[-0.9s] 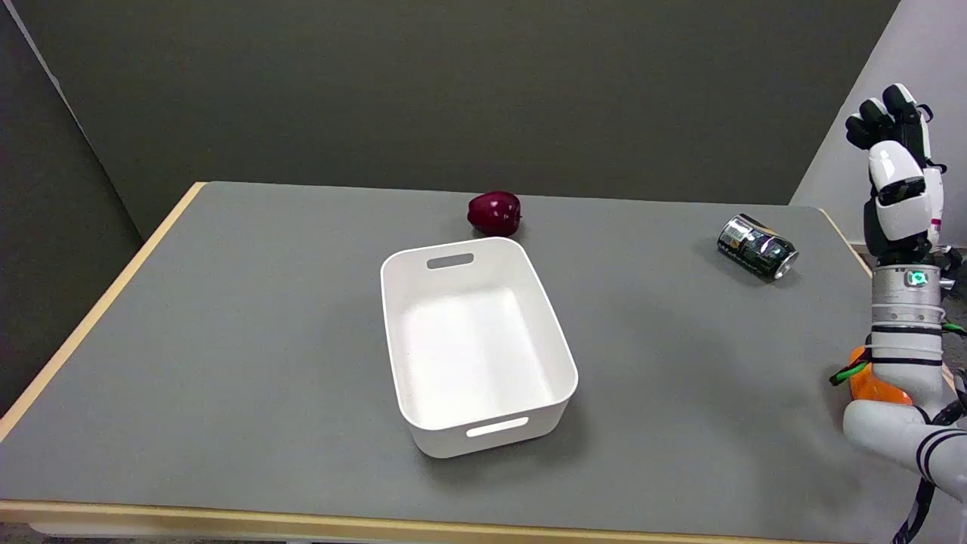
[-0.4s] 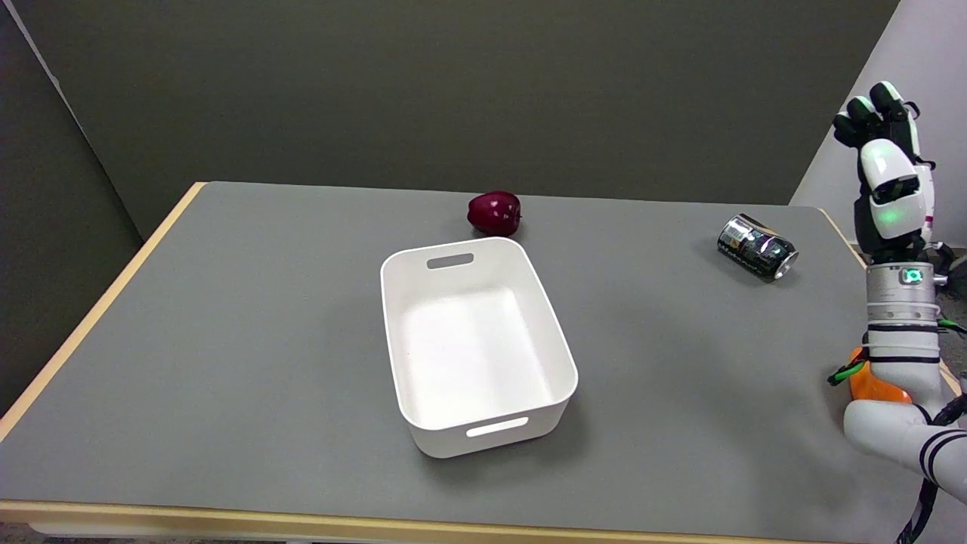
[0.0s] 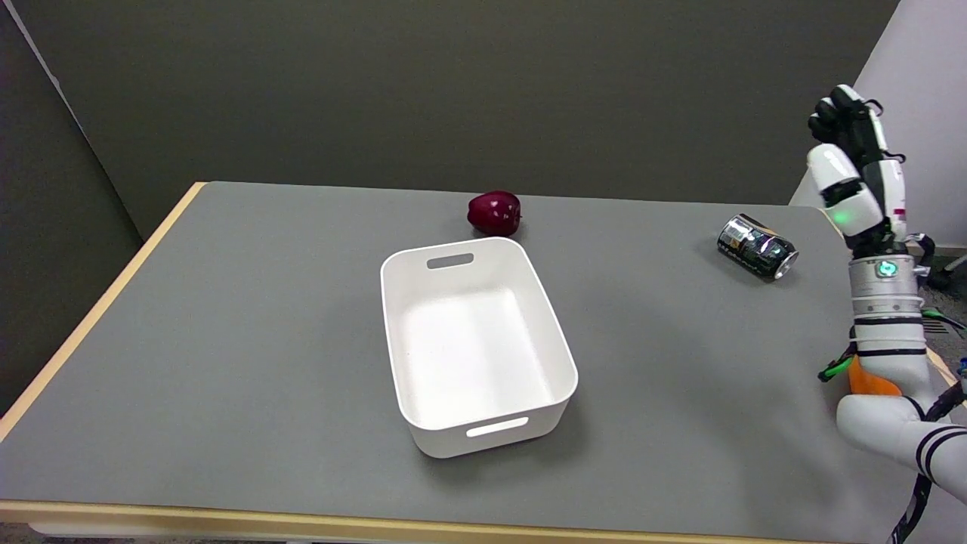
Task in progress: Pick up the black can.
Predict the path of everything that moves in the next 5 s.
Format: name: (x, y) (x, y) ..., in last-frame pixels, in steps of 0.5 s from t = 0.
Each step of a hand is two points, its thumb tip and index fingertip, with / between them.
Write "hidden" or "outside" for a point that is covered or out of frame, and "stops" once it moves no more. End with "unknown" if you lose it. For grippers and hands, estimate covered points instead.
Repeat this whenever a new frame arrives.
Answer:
white five-fingered robot hand: (819, 151)/(816, 122) (748, 163)/(778, 125) (728, 166)/(778, 131) (737, 194)/(794, 158) (746, 222)/(810, 184) (739, 227)/(804, 187) (728, 240)/(795, 201) (721, 246)/(782, 209) (714, 252)/(770, 216) (710, 258)/(759, 223) (715, 264)/(755, 226)

